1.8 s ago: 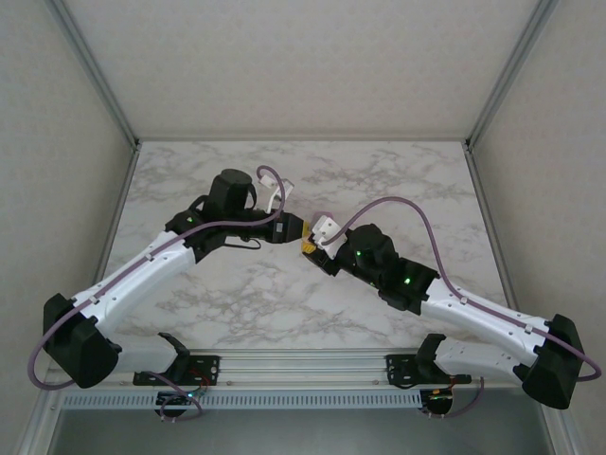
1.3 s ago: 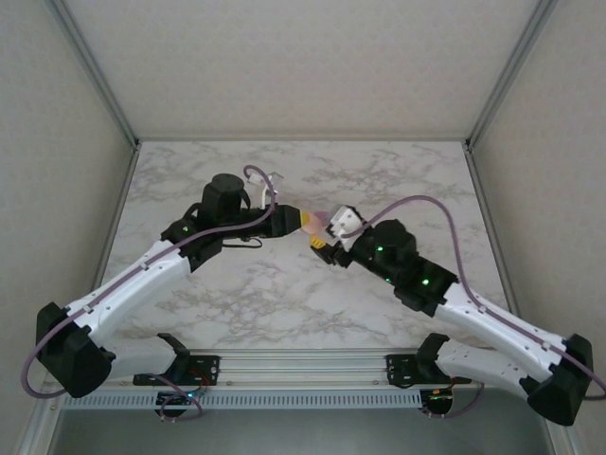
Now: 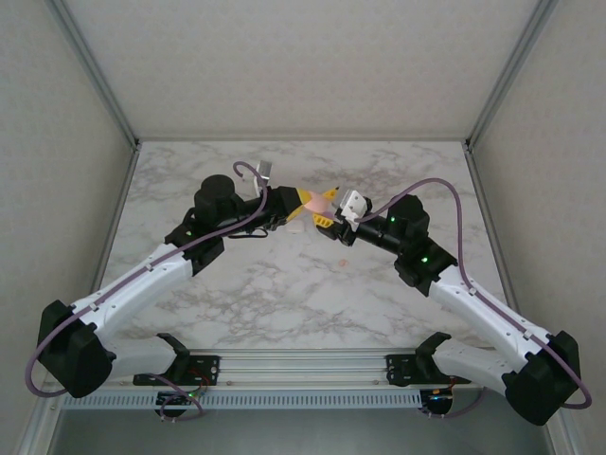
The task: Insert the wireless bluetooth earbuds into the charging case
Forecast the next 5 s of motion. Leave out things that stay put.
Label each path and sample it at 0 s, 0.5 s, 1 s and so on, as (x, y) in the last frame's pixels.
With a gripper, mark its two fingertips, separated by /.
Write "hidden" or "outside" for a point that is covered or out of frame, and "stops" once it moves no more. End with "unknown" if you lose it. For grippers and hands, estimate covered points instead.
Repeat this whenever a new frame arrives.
pink charging case: (316, 203) (313, 200) (308, 207) (304, 213) stops
robot's left gripper: (306, 201)/(308, 197) (296, 205)/(305, 200) (281, 208)/(291, 229) (295, 209)/(301, 229) (301, 212)/(305, 228) (300, 207)/(304, 222) stops
robot's right gripper: (312, 215)/(321, 197) (316, 211)/(322, 197) (310, 222)/(312, 208) (308, 224)/(310, 209) (308, 223)/(310, 209) (309, 223)/(310, 209) (308, 221)/(310, 207) stops

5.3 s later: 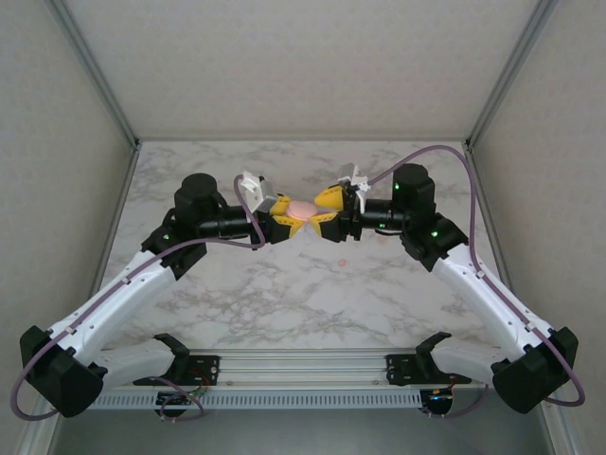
pink charging case: (302, 210) (301, 207) (298, 204) (294, 202) (295, 198) (295, 194) (295, 190) stops
robot's left gripper: (297, 209)/(300, 221) (298, 209)/(301, 220) (293, 207)/(298, 217) (289, 199)/(295, 208) (289, 194)/(296, 205) (291, 189)/(297, 200) (292, 184)/(302, 198) stops
robot's right gripper: (310, 220)/(315, 202) (311, 202)/(321, 186) (319, 191)/(336, 175) (321, 192)/(338, 185) (300, 183)/(307, 196) (294, 188)/(296, 195) (295, 186)/(295, 191) (297, 183)/(297, 188) stops

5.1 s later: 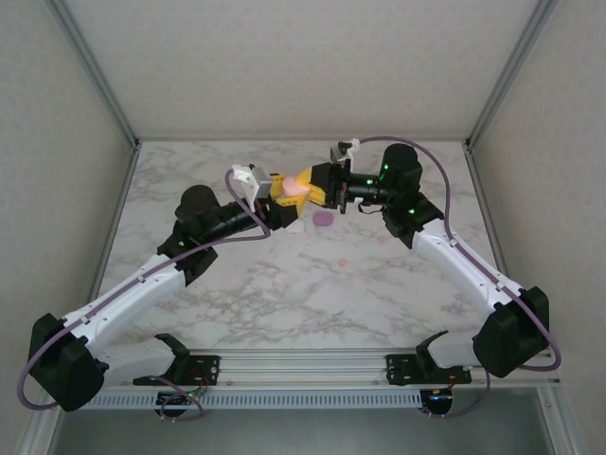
robot's left gripper: (295, 182)/(304, 197) (296, 183)/(304, 196) (297, 184)/(304, 196) (298, 187)/(305, 198) (298, 186)/(305, 197) (301, 189)/(307, 200) (302, 193)/(307, 204) (304, 198)/(310, 208) (297, 198)/(303, 209) stops
robot's right gripper: (298, 182)/(298, 188) (298, 183)/(298, 188) (298, 184)/(298, 189) (303, 183)/(308, 196) (314, 200)/(325, 201) (313, 200)/(324, 201) (313, 192)/(325, 194) (314, 180)/(328, 182) (377, 168)/(395, 171) (381, 224)/(391, 227) (378, 234)/(386, 235)

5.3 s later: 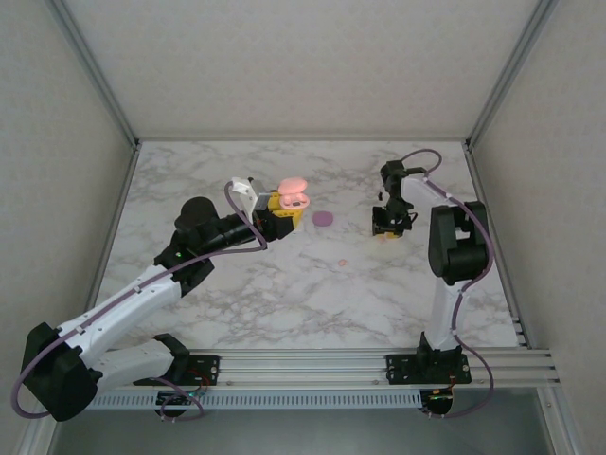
pink earbud: (382, 239) (382, 239) (382, 239) (373, 229) (349, 209) (333, 202) (321, 202) (305, 202) (297, 201) hidden hidden
robot's right gripper: (377, 236)/(385, 236) (378, 237)/(385, 237) (378, 239)/(384, 239) (373, 235)/(377, 235) (340, 202)/(342, 204) (332, 198)/(332, 201) (321, 193)/(322, 195) (301, 197)/(303, 198) (293, 194)/(295, 195) (287, 193)/(289, 194) (288, 195)/(291, 196)

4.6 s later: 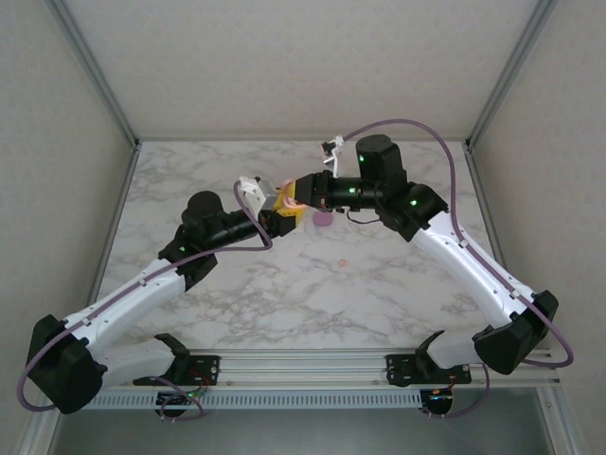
pink charging case: (295, 194) (297, 196) (298, 197) (298, 196) (298, 196) (297, 194) (291, 190) (280, 191) stops
pink earbud: hidden hidden hidden hidden hidden hidden (286, 198) (275, 199) stops
robot's left gripper: (295, 197)/(302, 208) (297, 198)/(304, 209) (297, 200)/(304, 210) (298, 200)/(304, 211) (297, 200)/(304, 210) (297, 198)/(304, 209) (291, 192)/(299, 203) (276, 194)/(285, 205) stops
robot's right gripper: (287, 193)/(290, 194) (288, 195)/(291, 196) (288, 196)/(293, 198) (291, 196)/(297, 198) (291, 195)/(296, 197) (289, 195)/(296, 197) (328, 189)/(339, 189) (354, 222)/(369, 226) (335, 255)/(347, 257) (330, 256)/(340, 257) (332, 262)/(342, 263)

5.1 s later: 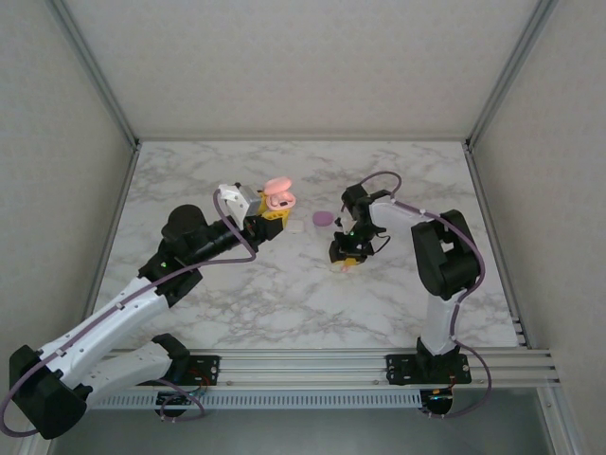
pink earbud: (345, 268) (347, 271) (349, 274) (349, 275) (349, 275) (349, 275) (350, 275) (351, 275) (350, 266) (349, 254) (348, 243)
robot's right gripper: (333, 263)/(342, 264) (336, 270)/(346, 270) (337, 263)/(348, 264) (338, 270)/(350, 270) (340, 273)/(352, 273) (342, 273)/(351, 272) (345, 274)/(352, 272) (346, 274)/(353, 272) (346, 275)/(353, 273) (348, 274)/(353, 273) (341, 242)/(346, 242)

